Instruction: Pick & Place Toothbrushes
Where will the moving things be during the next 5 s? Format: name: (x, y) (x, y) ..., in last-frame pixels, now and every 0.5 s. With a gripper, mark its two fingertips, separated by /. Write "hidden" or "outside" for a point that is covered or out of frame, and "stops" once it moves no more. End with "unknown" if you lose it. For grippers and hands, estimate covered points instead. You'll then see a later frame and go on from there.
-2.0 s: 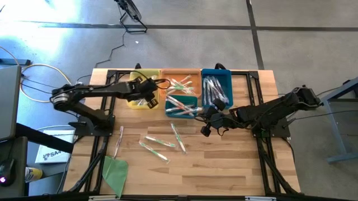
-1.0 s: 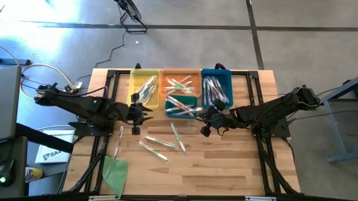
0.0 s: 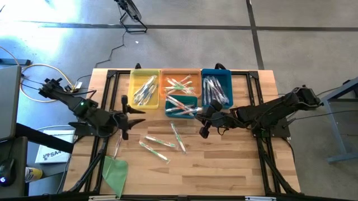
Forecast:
robot's left gripper: (146, 113)/(146, 119) (146, 115)/(146, 120) (143, 118)/(142, 123) (141, 123)/(140, 128) (137, 122)/(136, 127) (134, 122)/(132, 127) stops
robot's right gripper: (195, 117)/(195, 117) (195, 116)/(195, 116) (192, 115)/(192, 115) (192, 108)/(192, 108) (190, 101)/(190, 101) (187, 102)/(187, 102) (187, 106)/(187, 106) (181, 107)/(181, 107) (172, 118)/(172, 118) (162, 125)/(162, 125) (162, 123)/(162, 123)

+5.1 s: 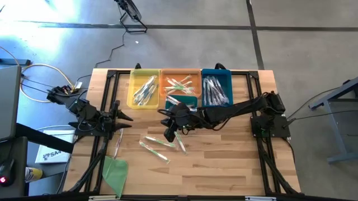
wrapped green toothbrush: (178, 138) (178, 138) (178, 138) (178, 138) (178, 138) (178, 139) (178, 139) (177, 135) (176, 125) (176, 106) (179, 87)
robot's right gripper: (162, 123)/(162, 123) (175, 126)/(175, 126) (173, 134)/(173, 134) (172, 136)/(176, 134) (174, 137)/(178, 136) (176, 137)/(180, 135) (177, 140)/(180, 138) (179, 139)/(179, 139) (174, 128)/(174, 128) (172, 103)/(172, 103) (175, 86)/(175, 86)

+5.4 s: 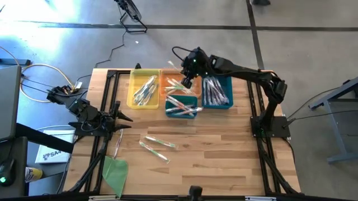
wrapped green toothbrush: (181, 73) (181, 77) (182, 82) stops
robot's right gripper: (181, 74)/(181, 74) (183, 77)/(183, 77) (183, 84)/(183, 84) (182, 82)/(182, 80) (182, 80)/(183, 77) (177, 84)/(178, 81) (170, 102)/(170, 99) (167, 121)/(167, 117) (167, 128)/(168, 124) (167, 133)/(168, 129) (165, 144)/(166, 137)

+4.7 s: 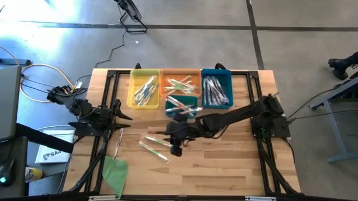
wrapped green toothbrush: (161, 142) (161, 142) (161, 142) (161, 142) (161, 142) (161, 143) (161, 134) (164, 111) (170, 89) (176, 81) (179, 82)
robot's right gripper: (164, 138)/(165, 134) (165, 148)/(166, 141) (166, 148)/(168, 141) (168, 147)/(169, 141) (168, 145)/(169, 142) (169, 145)/(169, 144) (169, 139)/(169, 139) (172, 113)/(172, 113) (179, 96)/(179, 96) (187, 84)/(187, 83) (188, 87)/(188, 87)

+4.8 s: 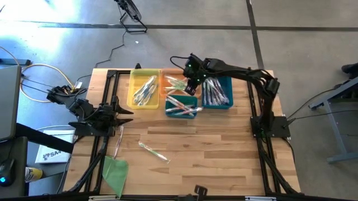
robot's left gripper: (134, 114)/(134, 120) (134, 113)/(134, 119) (135, 108)/(136, 113) (135, 108)/(136, 114) (136, 110)/(136, 116) (136, 114)/(136, 119) (136, 118)/(136, 123) (143, 125)/(142, 131) (145, 141)/(142, 146) (145, 146)/(142, 150) (147, 146)/(144, 150)
robot's right gripper: (188, 85)/(188, 85) (189, 87)/(189, 87) (189, 86)/(189, 86) (187, 87)/(188, 85) (185, 81)/(187, 78) (180, 90)/(181, 90) (177, 105)/(178, 105) (180, 109)/(180, 109) (185, 117)/(185, 117) (190, 119)/(190, 119) (197, 119)/(197, 119)

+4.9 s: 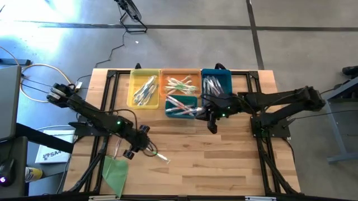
wrapped green toothbrush: (154, 152) (154, 152) (155, 153) (155, 152) (155, 153) (156, 154) (167, 143) (177, 114) (183, 87) (187, 79) (185, 78)
robot's left gripper: (146, 146)/(143, 150) (149, 147)/(146, 151) (149, 149)/(146, 153) (149, 148)/(147, 152) (147, 151)/(147, 151) (150, 153)/(150, 153) (156, 142)/(156, 142) (170, 118)/(170, 118) (172, 86)/(172, 86) (181, 80)/(181, 80) (177, 82)/(177, 82)
robot's right gripper: (196, 118)/(196, 118) (199, 120)/(199, 120) (199, 119)/(199, 119) (199, 119)/(199, 119) (199, 119)/(199, 119) (199, 121)/(199, 120) (204, 122)/(204, 122) (213, 120)/(213, 120) (215, 111)/(215, 111) (215, 105)/(215, 105) (215, 105)/(215, 105)

